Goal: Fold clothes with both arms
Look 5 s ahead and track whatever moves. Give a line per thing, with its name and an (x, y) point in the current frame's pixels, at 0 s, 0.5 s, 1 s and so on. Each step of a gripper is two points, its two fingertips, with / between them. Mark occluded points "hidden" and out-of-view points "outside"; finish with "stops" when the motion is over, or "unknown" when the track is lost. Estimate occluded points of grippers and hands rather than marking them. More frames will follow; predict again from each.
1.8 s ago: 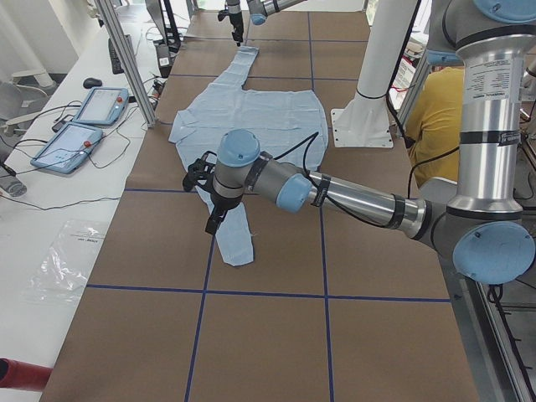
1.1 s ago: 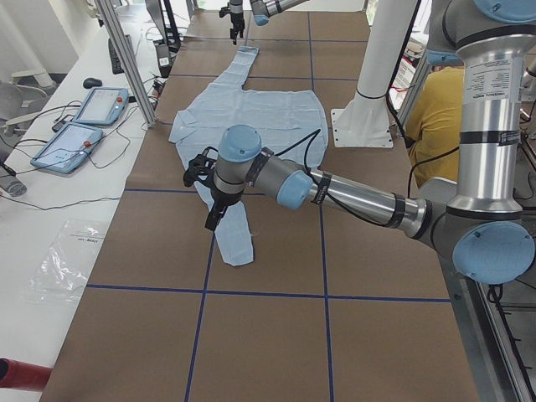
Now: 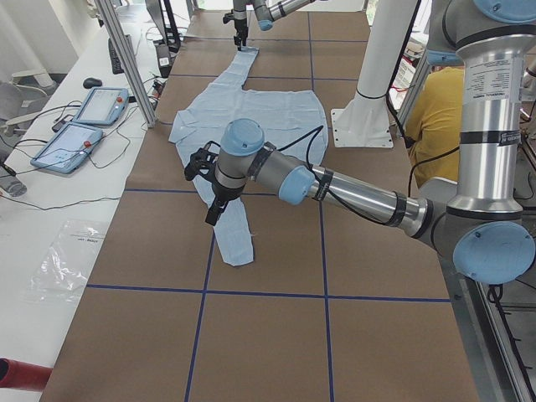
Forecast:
robot's left gripper: (213, 221)/(227, 197) (213, 221)/(227, 197) (213, 221)/(227, 197) (213, 220)/(227, 196) (214, 217)/(228, 193) (217, 217)/(231, 193) (217, 220)/(231, 195) (218, 221)/(231, 196) (221, 239)/(232, 215) (226, 272)/(235, 247) (233, 271)/(240, 252)
robot's right gripper: (240, 52)/(245, 48) (240, 52)/(243, 49) (240, 50)/(240, 50) (239, 49)/(239, 49) (233, 62)/(234, 62) (222, 86)/(222, 86) (219, 118)/(220, 118) (219, 128)/(229, 126) (219, 125)/(233, 124) (225, 115)/(239, 115) (228, 112)/(241, 112)

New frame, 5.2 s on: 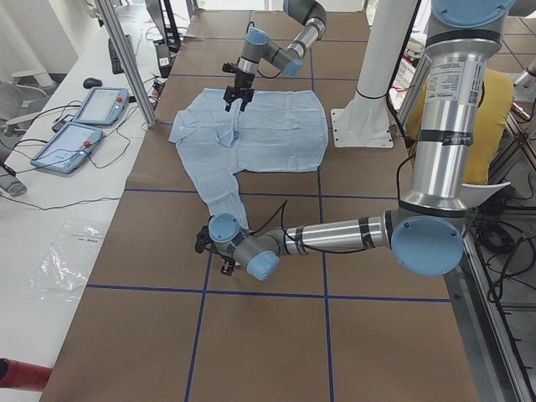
light blue shirt: (246, 143) (246, 143) (246, 142) (247, 140) (247, 138) (248, 134) stops
robot's left gripper: (231, 269)/(237, 251) (230, 268)/(235, 252) (231, 268)/(236, 254) (234, 251)/(234, 251) (223, 191)/(223, 190) (235, 130)/(235, 129) (239, 97)/(239, 97) (241, 91)/(240, 81) (251, 94)/(247, 75) (254, 109)/(251, 90) (254, 114)/(251, 95)
robot's right gripper: (228, 112)/(241, 112) (228, 112)/(241, 112) (228, 112)/(241, 112) (227, 111)/(241, 111) (226, 90)/(238, 90) (226, 79)/(237, 78) (229, 76)/(239, 74) (232, 76)/(242, 74) (252, 83)/(262, 80) (288, 90)/(297, 85) (305, 94)/(313, 89)

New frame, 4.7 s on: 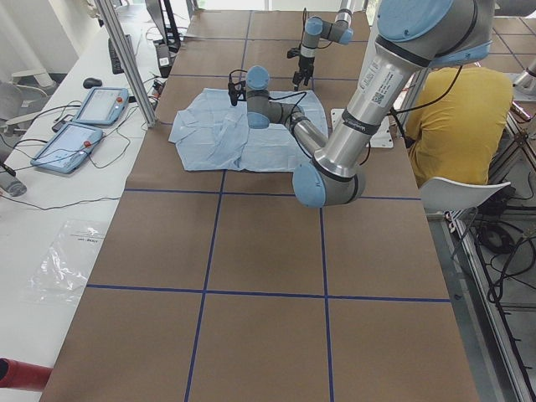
robot's left gripper: (254, 111)/(251, 92) (254, 115)/(251, 96) (254, 116)/(251, 97) (254, 119)/(251, 100) (261, 133)/(257, 115) (280, 145)/(276, 130) (297, 162)/(293, 148) (308, 169)/(304, 157) (315, 171)/(311, 161) (316, 174)/(313, 167) (315, 165)/(315, 165)
robot's right gripper: (296, 91)/(305, 87) (307, 95)/(315, 89) (308, 96)/(314, 92) (308, 93)/(308, 93) stops

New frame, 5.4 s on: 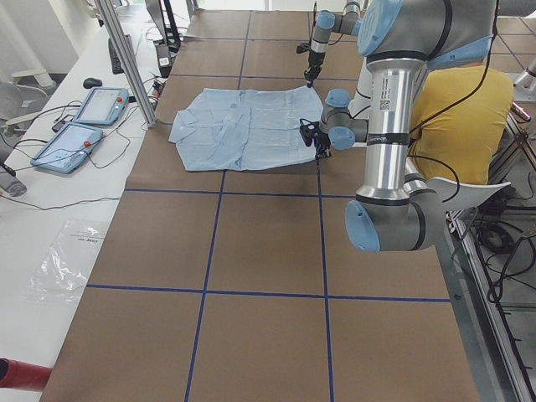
light blue shirt: (248, 129) (246, 125) (239, 126) (232, 127) (227, 128) (223, 129) stops
robot's left gripper: (317, 158)/(317, 158) (321, 138)/(321, 138) (299, 121)/(299, 121) (256, 124)/(256, 124) (227, 138)/(227, 138) (203, 151)/(203, 151) (191, 162)/(191, 162) (191, 167)/(191, 167) (191, 168)/(191, 168) (190, 168)/(189, 157) (191, 168)/(190, 154)
robot's right gripper: (309, 88)/(309, 88) (314, 78)/(314, 78) (298, 66)/(298, 66) (266, 61)/(266, 61) (242, 67)/(242, 67) (220, 78)/(220, 78) (212, 86)/(212, 86) (211, 88)/(211, 88) (210, 88)/(211, 88) (210, 84)/(222, 80) (237, 87)/(249, 84)

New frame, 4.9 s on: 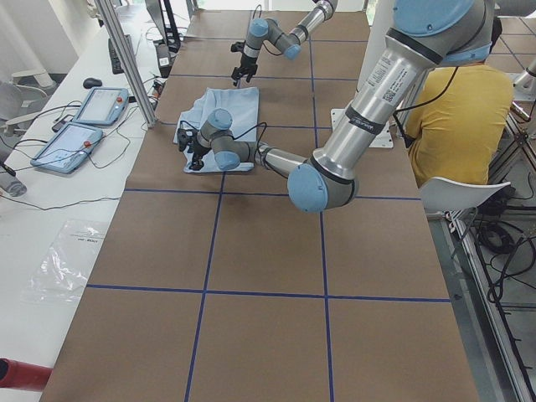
light blue shirt: (220, 130) (220, 130) (222, 129) (227, 125) (237, 120) (259, 115) (279, 111) (285, 110) stops
robot's left gripper: (191, 168)/(190, 153) (191, 169)/(190, 154) (192, 169)/(190, 154) (192, 170)/(191, 156) (193, 168)/(191, 153) (208, 157)/(206, 141) (227, 148)/(223, 131) (259, 147)/(252, 132) (274, 148)/(267, 134) (275, 151)/(269, 141) (251, 148)/(251, 147)
robot's right gripper: (235, 86)/(246, 83) (249, 91)/(260, 88) (252, 93)/(259, 91) (257, 88)/(257, 88) (284, 86)/(284, 86) (333, 90)/(333, 90) (341, 87)/(347, 82) (295, 74)/(309, 71) (271, 71)/(285, 69) stops

